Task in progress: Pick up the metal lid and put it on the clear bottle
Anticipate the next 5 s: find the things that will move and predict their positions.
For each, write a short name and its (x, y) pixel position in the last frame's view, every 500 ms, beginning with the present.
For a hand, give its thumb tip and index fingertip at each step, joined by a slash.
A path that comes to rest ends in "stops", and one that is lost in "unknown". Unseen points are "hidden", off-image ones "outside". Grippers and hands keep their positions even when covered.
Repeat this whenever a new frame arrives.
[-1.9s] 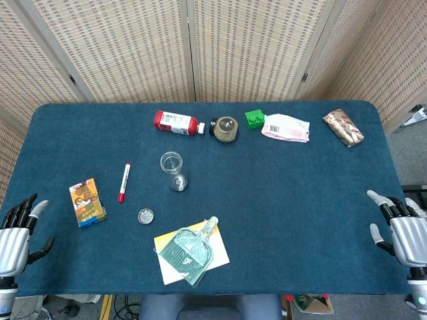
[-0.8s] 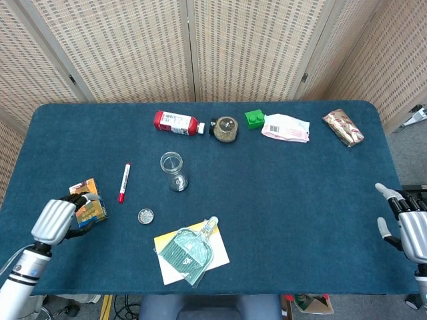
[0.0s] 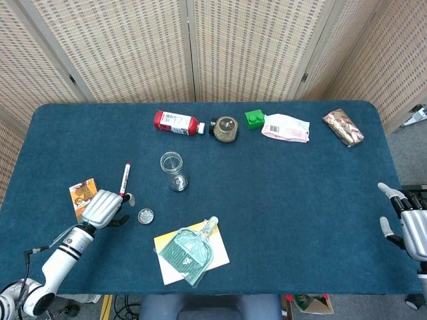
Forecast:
small round metal lid: (145, 216) (145, 216) (145, 216) (145, 216) (145, 216) (145, 216) (145, 210) (140, 183) (154, 165) (170, 160) (171, 160)
left robot hand: (128, 216)/(132, 205) (141, 218)/(143, 211) (143, 220)/(145, 215) (144, 221)/(144, 216) (144, 219)/(142, 215) (145, 219)/(143, 215) (145, 211)/(142, 208) (139, 185)/(137, 181) (152, 167)/(151, 162) (169, 162)/(169, 158) (170, 158)/(169, 154)
right robot hand: (382, 218)/(379, 184) (385, 219)/(381, 185) (387, 220)/(383, 186) (389, 221)/(385, 187) (391, 221)/(388, 187) (392, 221)/(388, 187) (392, 221)/(389, 187) (398, 213)/(396, 178) (402, 208)/(400, 172) (405, 210)/(403, 174) (406, 211)/(404, 175)

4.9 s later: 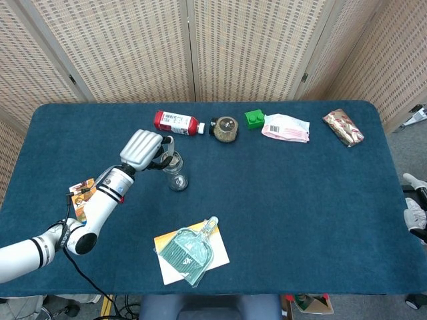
left robot hand: (171, 158)/(170, 153) (167, 158)/(166, 154) (165, 158)/(166, 153) (163, 156)/(167, 149) (163, 158)/(168, 153) (163, 162)/(166, 158) (163, 163)/(165, 159) (165, 164)/(168, 160) (168, 166)/(171, 162) stops
right robot hand: (406, 211)/(404, 175) (407, 212)/(405, 176) (407, 212)/(405, 177) (408, 212)/(406, 176) (408, 212)/(406, 176) (408, 212)/(406, 176) (409, 213)/(408, 177) (410, 214)/(409, 178) (411, 215)/(411, 179) (413, 216)/(413, 179) (414, 217)/(414, 180)

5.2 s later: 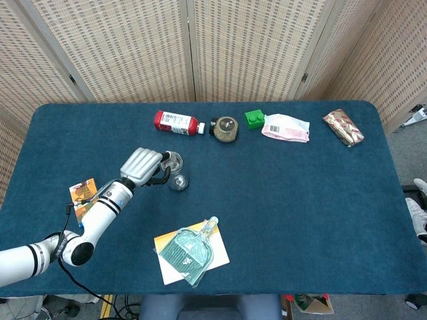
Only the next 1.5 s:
left robot hand: (169, 167)/(173, 161) (168, 173)/(171, 164) (162, 168)/(169, 159) (144, 161)/(153, 149)

